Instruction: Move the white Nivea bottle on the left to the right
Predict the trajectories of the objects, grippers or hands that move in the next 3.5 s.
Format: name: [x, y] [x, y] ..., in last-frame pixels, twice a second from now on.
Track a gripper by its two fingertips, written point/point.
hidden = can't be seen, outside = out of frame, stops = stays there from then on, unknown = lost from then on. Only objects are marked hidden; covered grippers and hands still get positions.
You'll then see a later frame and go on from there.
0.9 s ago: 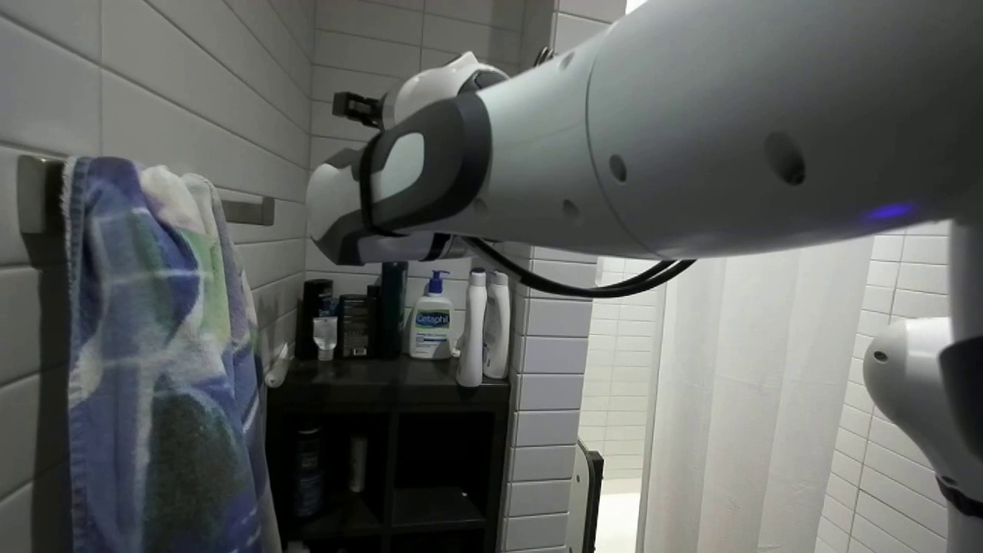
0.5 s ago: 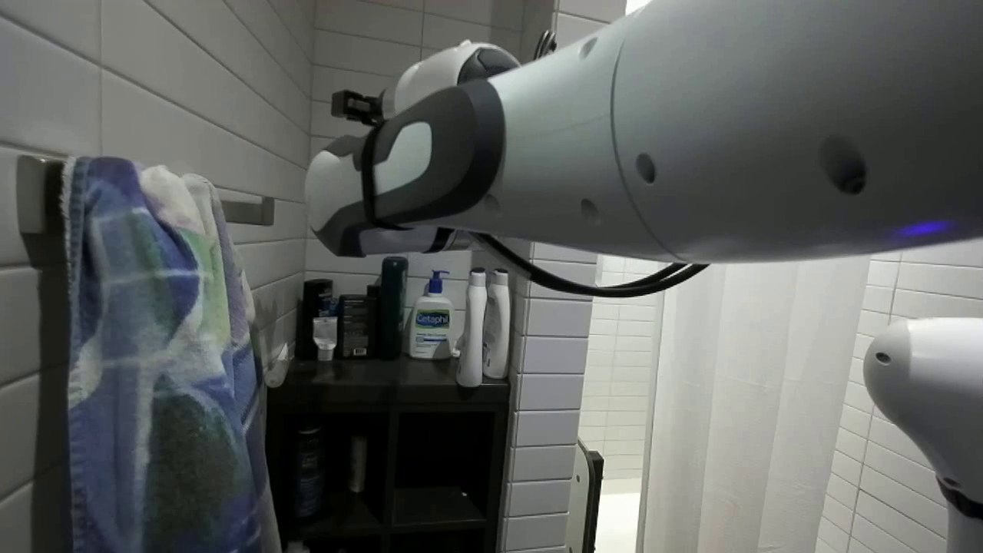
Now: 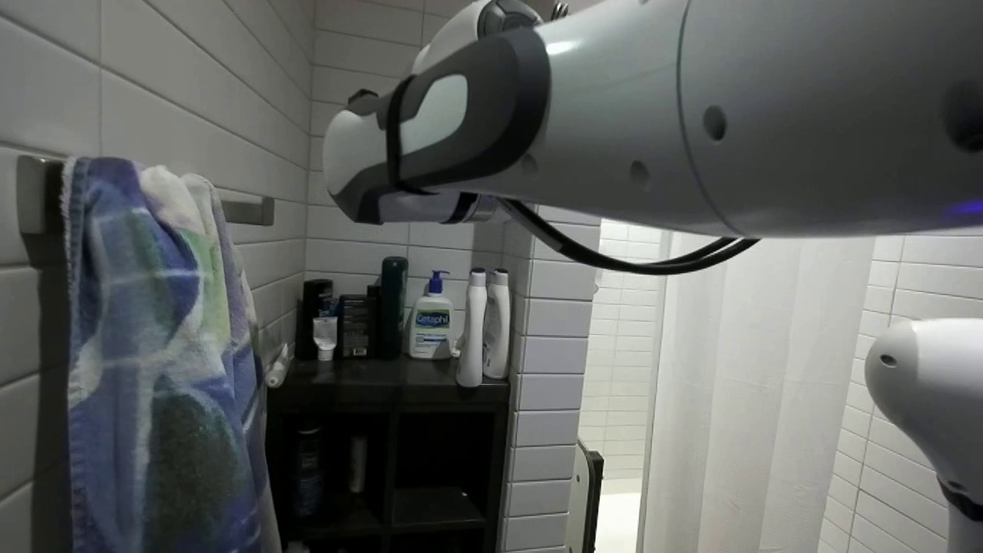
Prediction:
gripper: [424, 135]/[366, 125] [430, 135]/[372, 130] [431, 157]/[371, 153] [451, 221]/[394, 225] [468, 253]/[412, 267] [472, 274]/[415, 292] [475, 284]/[423, 304] [508, 294]/[469, 317]

